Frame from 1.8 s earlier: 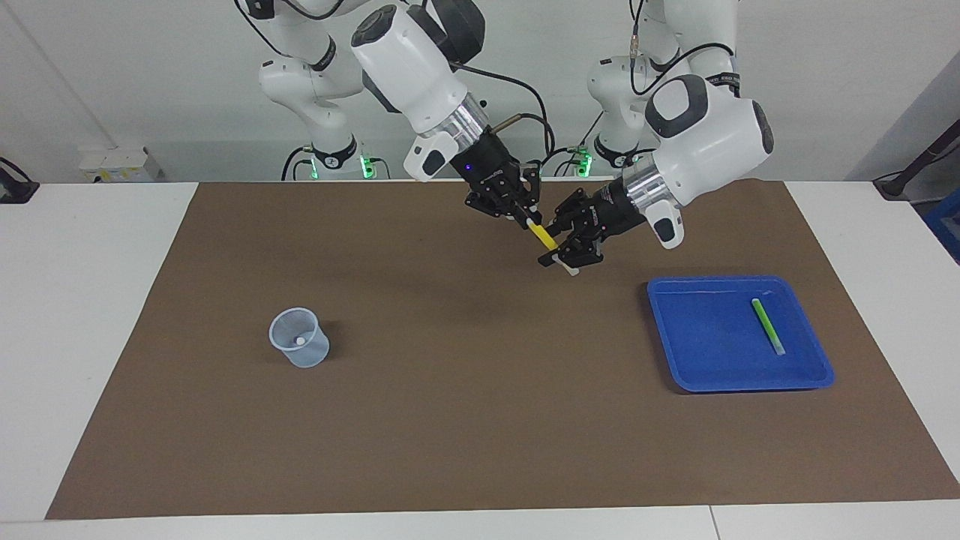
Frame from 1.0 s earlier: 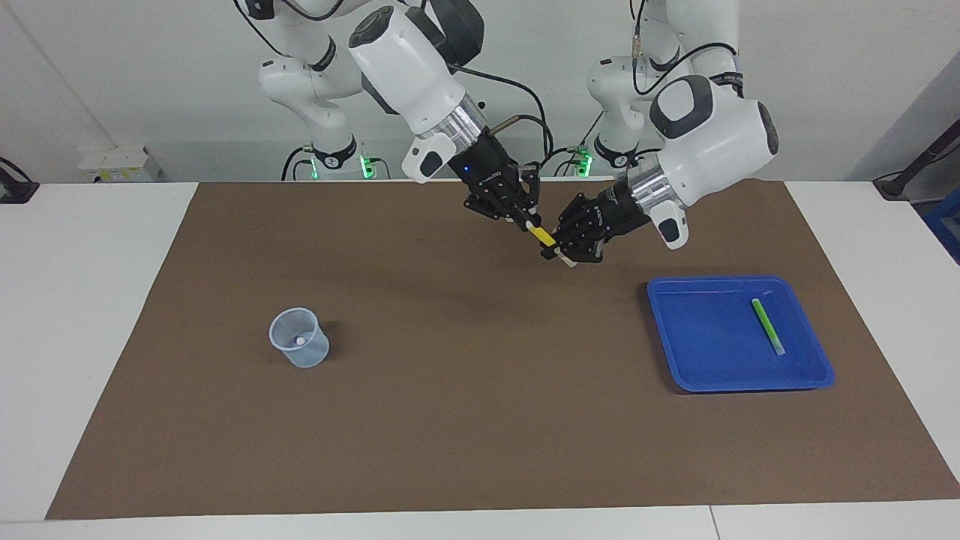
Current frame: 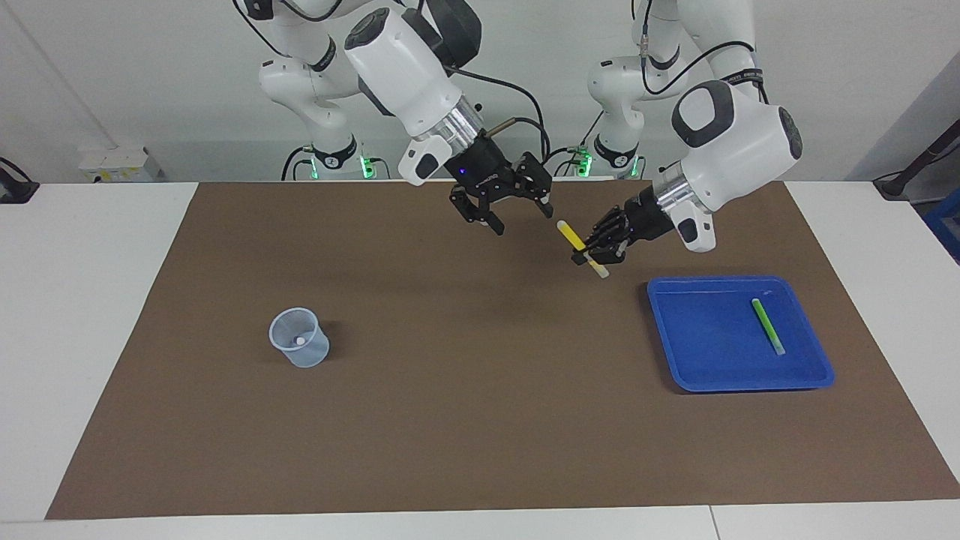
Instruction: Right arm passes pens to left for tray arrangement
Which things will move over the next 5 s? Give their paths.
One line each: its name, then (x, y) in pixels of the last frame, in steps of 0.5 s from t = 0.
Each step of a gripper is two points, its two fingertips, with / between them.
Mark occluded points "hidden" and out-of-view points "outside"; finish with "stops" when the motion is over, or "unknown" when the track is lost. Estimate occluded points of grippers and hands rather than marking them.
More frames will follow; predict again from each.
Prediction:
yellow pen: (582, 249) (644, 264) (682, 278) (701, 287) (718, 302) (730, 319) (741, 328) (738, 328) (730, 332) stops
robot's left gripper: (578, 262)/(579, 256) (640, 275)/(645, 272) (677, 288)/(684, 288) (694, 294)/(702, 294) (713, 308)/(721, 309) (724, 327)/(732, 329) (737, 336)/(745, 337) (733, 333)/(742, 334) (725, 330)/(759, 333) (735, 332)/(775, 335) (749, 333)/(792, 335)
robot's right gripper: (504, 231)/(548, 216) (467, 242)/(513, 226) (381, 261)/(427, 244) (309, 264)/(358, 245) (295, 244)/(346, 227) (301, 234)/(352, 217) (296, 239)/(347, 223) (298, 240)/(348, 225) (308, 248)/(356, 232) (298, 267)/(347, 252) (284, 299)/(334, 284)

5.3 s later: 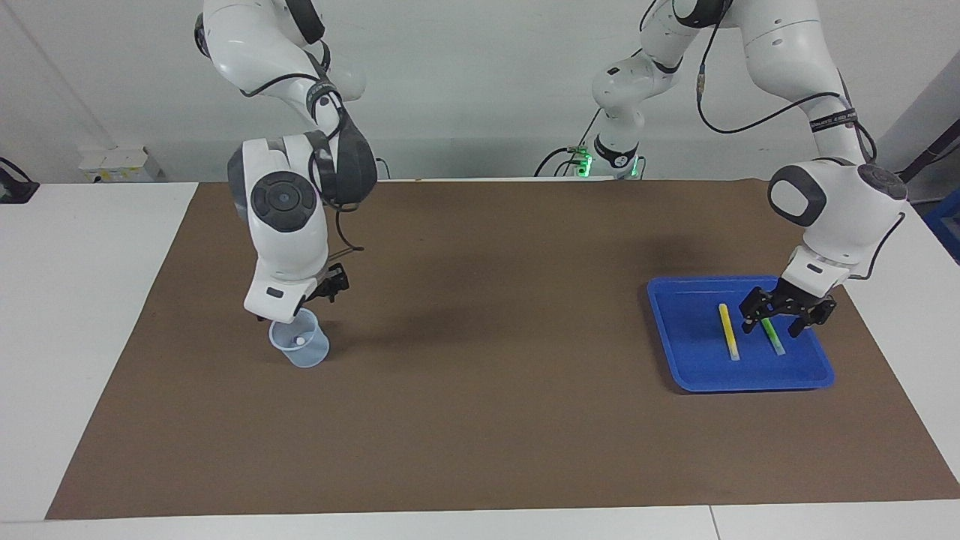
purple pen: (302, 347) (302, 347) hidden hidden hidden hidden hidden hidden (285, 320) (279, 286) (288, 280)
robot's left gripper: (750, 331)/(793, 334) (755, 313)/(801, 317) (740, 306)/(784, 308) (733, 302)/(773, 298) (724, 299)/(764, 295) (723, 299)/(762, 294) (723, 298)/(762, 293) (722, 297)/(761, 292) (723, 297)/(762, 292) (720, 295)/(758, 289) (705, 289)/(740, 278)
robot's right gripper: (281, 317)/(329, 299) (284, 342)/(324, 325) (276, 354)/(309, 339) (280, 352)/(310, 338) (283, 348)/(310, 335) (286, 347)/(310, 336) (293, 344)/(304, 339) (293, 343)/(302, 338) (280, 327)/(289, 323) (278, 285)/(288, 281) (287, 279)/(297, 275)

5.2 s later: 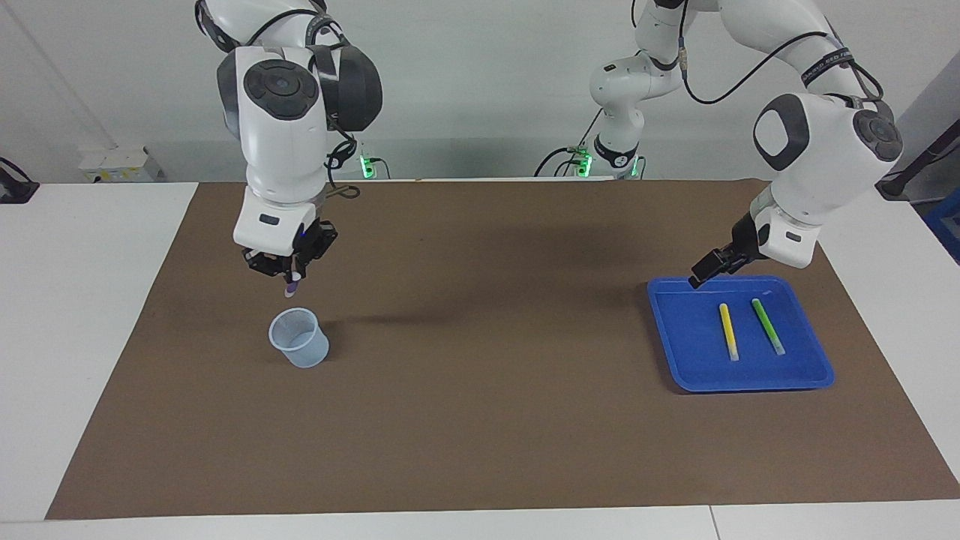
purple pen: (291, 279) (298, 279) (327, 271) (350, 262) (372, 255) (421, 247) (485, 240) (553, 232) (577, 228) (586, 229) (586, 228)
robot's left gripper: (695, 285)/(728, 271) (675, 281)/(697, 259) (667, 276)/(686, 251) (669, 276)/(688, 251) (667, 277)/(681, 249) (658, 278)/(665, 245) (650, 277)/(645, 239) (641, 280)/(629, 238) (646, 280)/(630, 238) (599, 269)/(582, 224) (589, 263)/(578, 231)
robot's right gripper: (289, 278)/(299, 275) (295, 277)/(305, 273) (328, 269)/(338, 265) (344, 259)/(353, 255) (361, 253)/(371, 250) (411, 245)/(421, 242) (472, 229)/(482, 227) (540, 218)/(550, 216) (561, 213)/(570, 211) (569, 215)/(579, 212) (570, 218)/(580, 215)

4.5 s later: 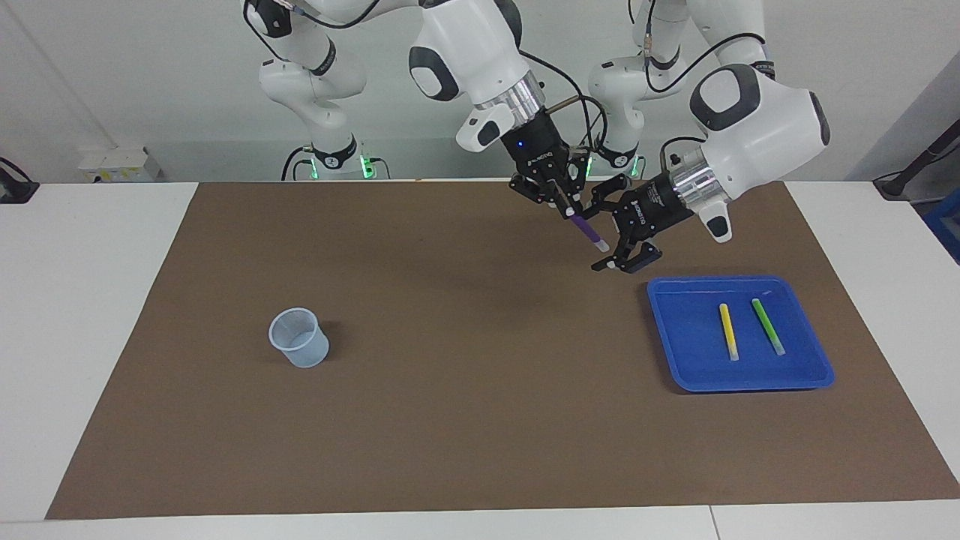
purple pen: (586, 229) (586, 228) (585, 233) (594, 236) (609, 241) (632, 252) (662, 274) (695, 297) (696, 314) (687, 318) (686, 321)
robot's left gripper: (597, 268)/(580, 224) (588, 261)/(578, 232) (579, 244)/(577, 235) (580, 244)/(579, 236) (601, 250)/(601, 242) (617, 253)/(622, 250) (652, 278)/(660, 278) (688, 301)/(696, 302) (688, 319)/(696, 320) (681, 323)/(689, 324) (678, 323)/(692, 324)
robot's right gripper: (569, 216)/(579, 213) (570, 218)/(580, 215) (569, 221)/(578, 219) (570, 221)/(580, 218) (544, 224)/(589, 212) (458, 254)/(509, 245) (397, 247)/(449, 241) (327, 229)/(380, 228) (266, 220)/(319, 220) (253, 220)/(307, 218) (255, 220)/(308, 218)

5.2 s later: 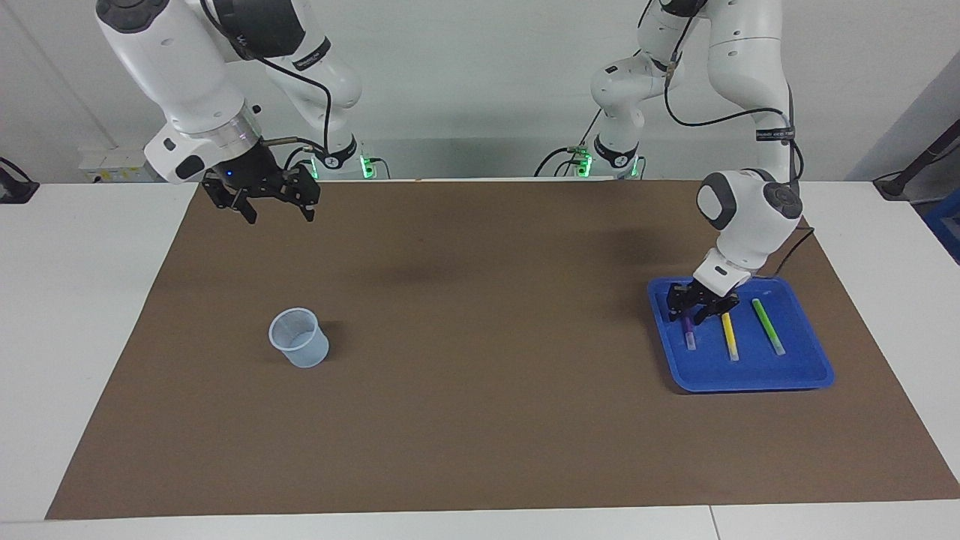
robot's left gripper: (673, 321)/(697, 323) (677, 315)/(716, 319) (697, 302)/(739, 308) (730, 279)/(779, 283) (746, 228)/(802, 229) (740, 229)/(794, 230) (742, 203)/(797, 203) (741, 180)/(798, 179) stops
robot's right gripper: (257, 220)/(310, 218) (258, 219)/(311, 217) (228, 219)/(281, 222) (217, 216)/(270, 220) (211, 200)/(264, 206) (214, 193)/(268, 198) (214, 194)/(267, 198) (212, 194)/(266, 198) stops

